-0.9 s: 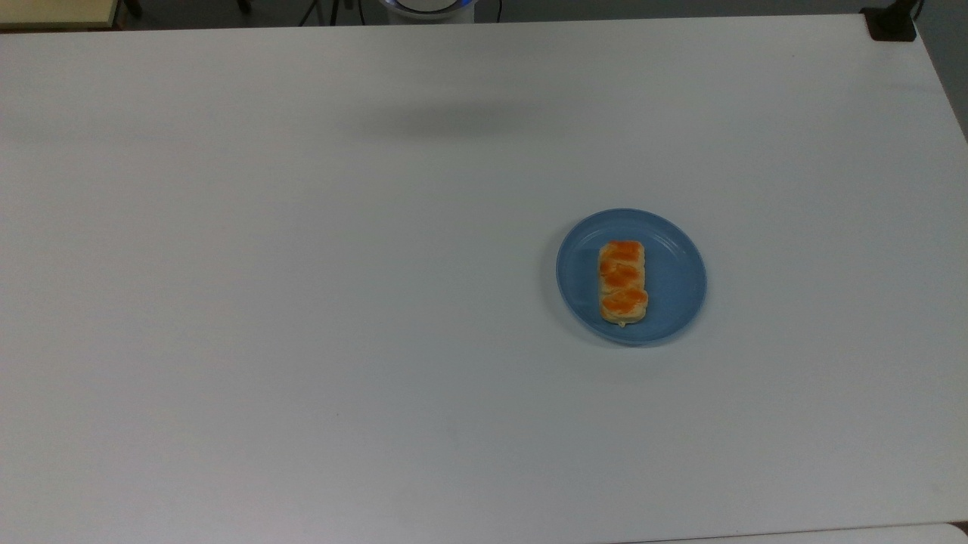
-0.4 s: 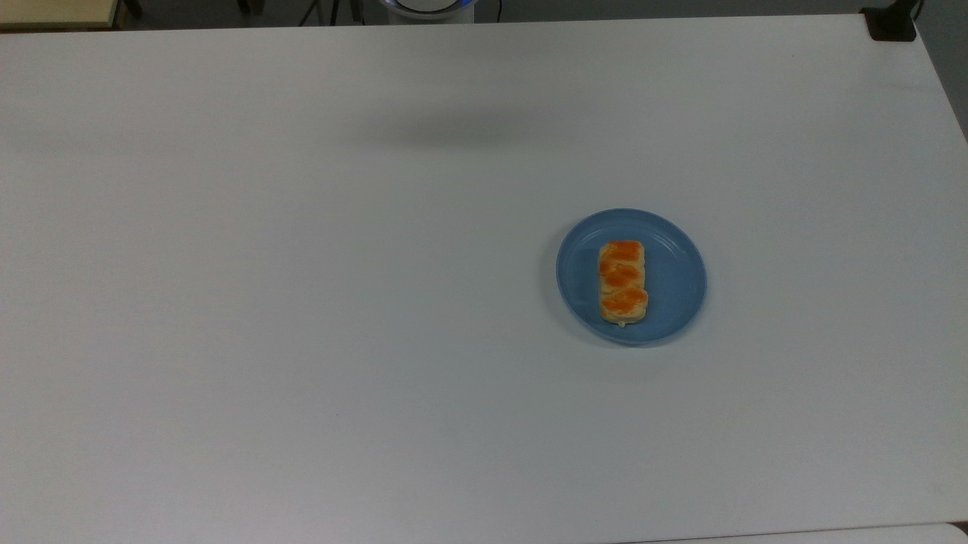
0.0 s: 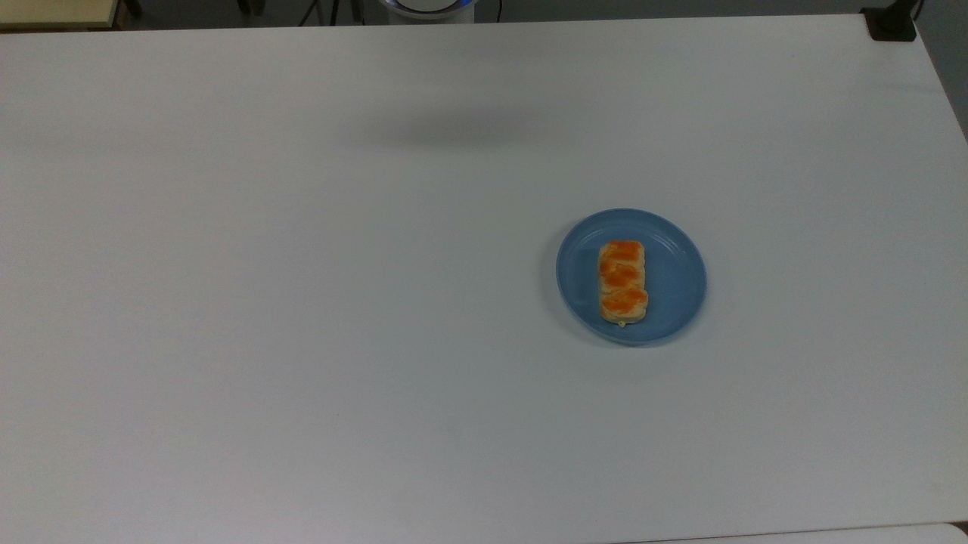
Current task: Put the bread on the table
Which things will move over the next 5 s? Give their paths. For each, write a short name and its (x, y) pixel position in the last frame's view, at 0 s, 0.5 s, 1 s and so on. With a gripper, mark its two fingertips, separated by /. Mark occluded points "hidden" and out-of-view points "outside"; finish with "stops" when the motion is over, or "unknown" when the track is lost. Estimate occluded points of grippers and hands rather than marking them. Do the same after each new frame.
golden bread: (623, 283) (623, 283) (623, 283) (623, 283) (623, 283) (623, 283) (623, 283) (618, 276) (583, 235) (504, 158) (466, 136)
gripper: (263, 9)/(355, 15) (279, 18)/(370, 21) (345, 79)/(429, 75) (482, 157)/(560, 164) (553, 218)/(625, 222) (602, 242)/(672, 246) (595, 255)/(662, 259) (605, 267)/(642, 271) (564, 218)/(593, 219) (473, 128)/(499, 125) (444, 114)/(469, 110)

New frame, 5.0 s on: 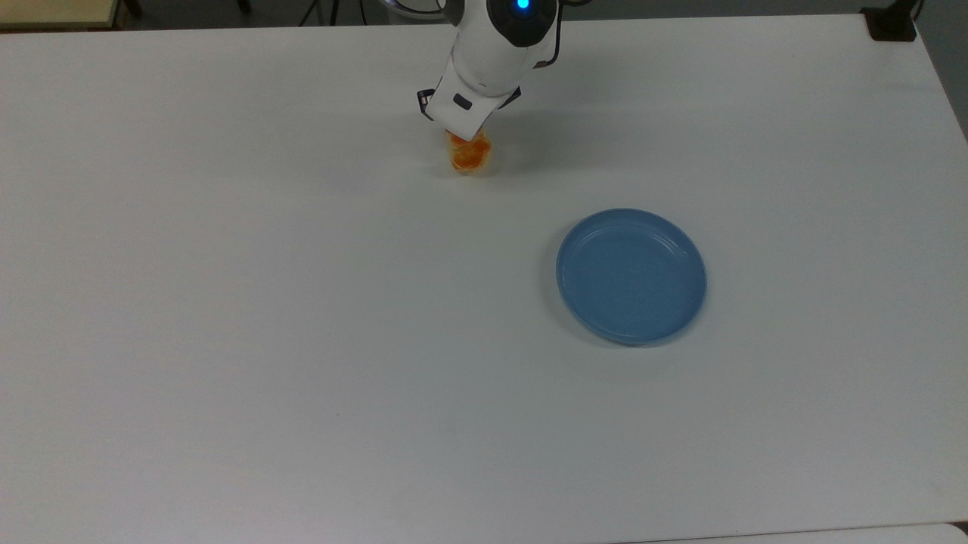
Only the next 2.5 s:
gripper: (444, 114)/(468, 110) (430, 115)/(474, 107) (421, 106)/(479, 96) (361, 42)/(439, 44) outside/(352, 11) (253, 12)/(343, 21)

